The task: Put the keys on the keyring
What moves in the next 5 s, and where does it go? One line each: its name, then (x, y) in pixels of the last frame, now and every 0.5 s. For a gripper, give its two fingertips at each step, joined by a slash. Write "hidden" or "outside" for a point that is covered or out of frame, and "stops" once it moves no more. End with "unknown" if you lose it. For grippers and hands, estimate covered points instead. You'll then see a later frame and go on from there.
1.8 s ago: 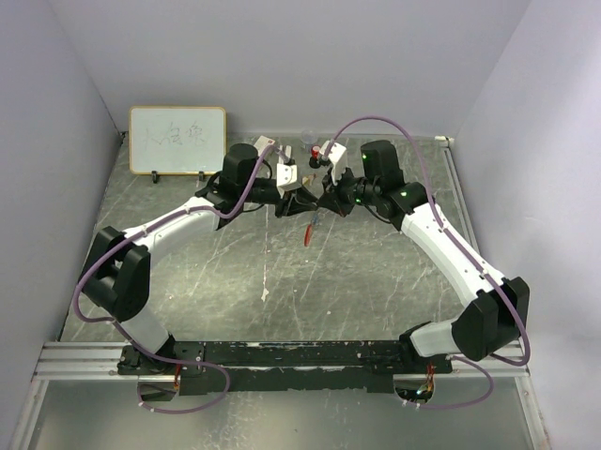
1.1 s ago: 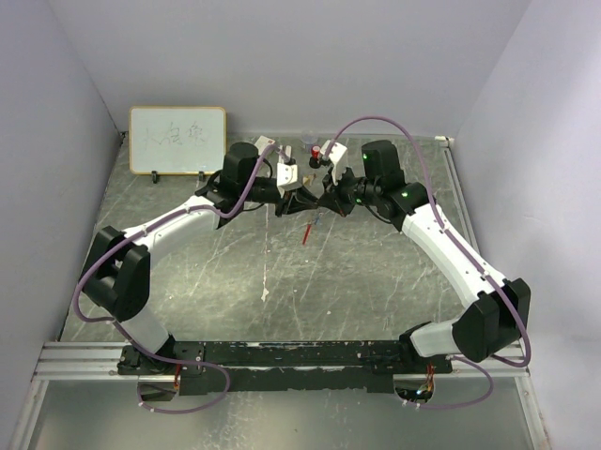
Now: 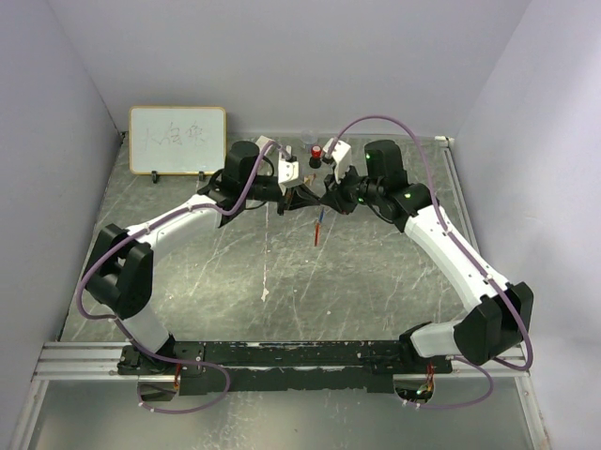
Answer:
metal keyring holder with red handle: (317, 228) (317, 228) (312, 220) (308, 220) (302, 214) (300, 212) (306, 214) (307, 217) (305, 217) (299, 211) (293, 202)
key with blue tag: (322, 214) (318, 218) (315, 209) (312, 204) (310, 201) (308, 204) (313, 205) (311, 203) (309, 198) (310, 185) (310, 178)
robot's left gripper: (320, 204)/(320, 204) (319, 207)/(319, 207) (310, 192)/(310, 192) (309, 194)/(309, 194) (308, 193)/(308, 193) (308, 193)/(308, 193) (308, 194)/(308, 194) (308, 193)/(308, 193) (310, 191)/(310, 191) (309, 185)/(309, 185) (309, 170)/(309, 170)
robot's right gripper: (319, 200)/(322, 197) (324, 188)/(333, 177) (323, 196)/(331, 185) (317, 194)/(323, 186) (315, 194)/(320, 186) (314, 197)/(318, 189) (312, 198)/(315, 191) (310, 197)/(311, 196) (310, 197)/(310, 197) (308, 193)/(309, 191) (303, 186)/(304, 184)

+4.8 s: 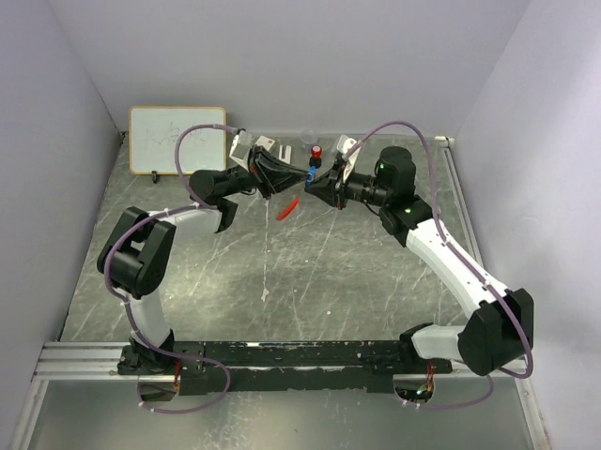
metal keyring holder with red handle: (292, 202) (294, 201) (295, 199) (296, 200) (298, 205) (299, 209) (303, 211) (303, 211) (299, 211) (301, 211) (308, 214)
key with blue tag: (311, 175) (308, 182) (305, 188) (305, 193) (307, 197) (308, 200) (307, 199) (308, 199) (308, 199) (310, 199) (314, 203)
robot's left gripper: (309, 176)/(309, 176) (307, 166)/(307, 166) (304, 168)/(304, 168) (305, 179)/(305, 179) (308, 185)/(308, 185) (309, 185)/(309, 185) (309, 184)/(309, 184) (310, 184)/(310, 184) (310, 185)/(310, 185) (309, 185)/(308, 191) (305, 193)/(303, 198)
robot's right gripper: (304, 188)/(306, 186) (305, 187)/(307, 184) (317, 187)/(321, 181) (310, 185)/(314, 179) (308, 183)/(311, 178) (308, 184)/(310, 179) (308, 189)/(311, 184) (309, 188)/(310, 185) (309, 187)/(310, 187) (313, 192)/(314, 191) (318, 191)/(318, 190)

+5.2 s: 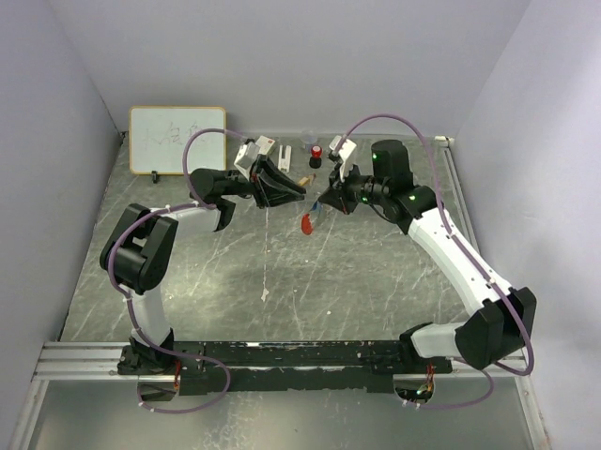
robot's left gripper: (305, 192)/(304, 197) (307, 191)/(306, 196) (313, 197)/(313, 203) (317, 197)/(316, 201) (319, 199)/(319, 200) (320, 200)/(320, 200) (320, 196)/(320, 196) (312, 188)/(312, 188) stops
robot's right gripper: (319, 198)/(320, 197) (320, 200)/(320, 199) (319, 201)/(320, 201) (319, 202)/(319, 202) (319, 203)/(319, 202) (320, 203)/(320, 202) (320, 197)/(327, 188) stops

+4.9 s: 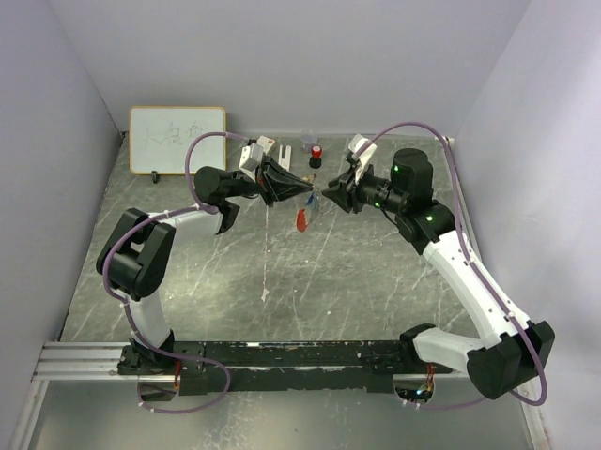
metal keyring holder with red handle: (307, 214) (312, 215) (311, 214) (306, 212) (303, 206) (300, 198) (297, 190) (294, 183) (293, 176) (294, 180) (296, 194)
key with blue tag: (311, 199) (315, 201) (315, 200) (313, 200) (310, 195) (306, 187) (303, 178) (301, 171) (300, 165) (300, 168) (298, 185)
robot's left gripper: (312, 188)/(312, 188) (312, 188)/(312, 188) (312, 187)/(312, 187) (311, 184)/(311, 184) (310, 178)/(310, 178) (309, 170)/(309, 170) (308, 163)/(308, 163) (307, 156)/(307, 156) (304, 152)/(304, 152) (296, 146)/(296, 146) (292, 174)/(292, 174)
robot's right gripper: (323, 191)/(327, 184) (317, 193)/(321, 187) (316, 192)/(317, 191) (315, 191)/(315, 190) (313, 187)/(314, 186) (312, 180)/(312, 180) (310, 175)/(311, 174) (307, 169)/(307, 168) (303, 163)/(304, 162) (316, 191)/(324, 183) (334, 194)/(348, 187)

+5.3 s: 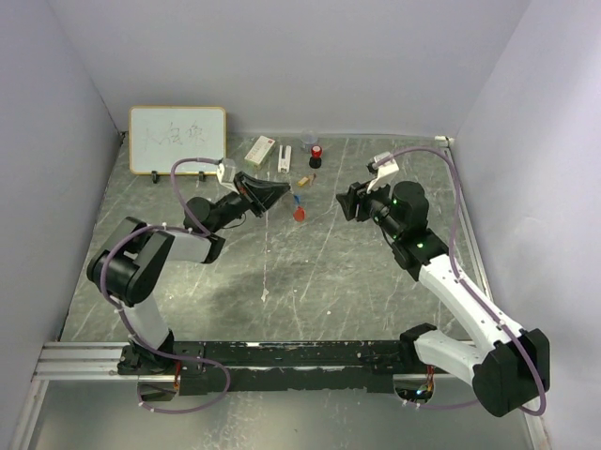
metal keyring holder with red handle: (297, 205) (296, 218) (296, 230) (295, 240) (290, 242) (286, 244) stops
key with blue tag: (297, 199) (297, 209) (297, 219) (294, 229) (276, 237) (257, 246) (249, 249) stops
robot's left gripper: (289, 185)/(289, 185) (289, 196)/(289, 196) (298, 215)/(298, 215) (295, 214)/(295, 214) (274, 212)/(274, 212) (252, 209)/(260, 213) (256, 208)/(263, 211) (262, 209)/(270, 212) (265, 209)/(272, 212) (267, 212)/(273, 215) (269, 213)/(275, 216)
robot's right gripper: (338, 194)/(353, 188) (338, 195)/(353, 189) (340, 196)/(355, 190) (340, 199)/(355, 193) (339, 200)/(354, 194) (337, 201)/(352, 196) (330, 208)/(343, 203) (312, 219)/(319, 217) (300, 233)/(308, 230) (308, 201)/(320, 199) (311, 193)/(321, 193)

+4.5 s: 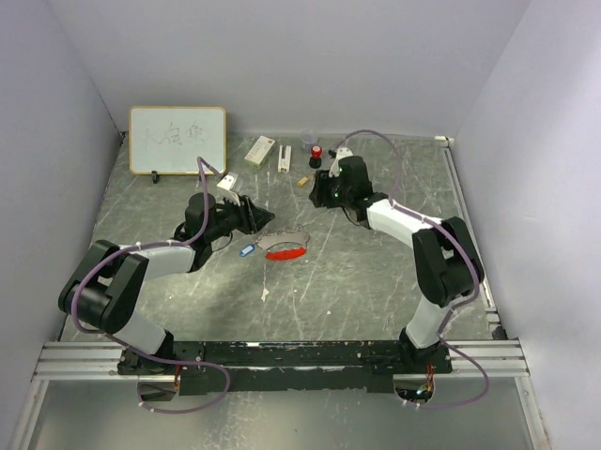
robot's left gripper: (267, 212)/(273, 215) (270, 213)/(275, 216) (278, 217)/(284, 220) stops
robot's right gripper: (310, 196)/(323, 195) (311, 196)/(321, 195) (298, 226)/(309, 222) (298, 234)/(308, 230) (300, 239)/(305, 237) (304, 236)/(305, 236) (302, 214)/(303, 213) (304, 214)/(305, 214) (309, 223)/(310, 222) (315, 235)/(315, 235) (317, 241)/(322, 238)

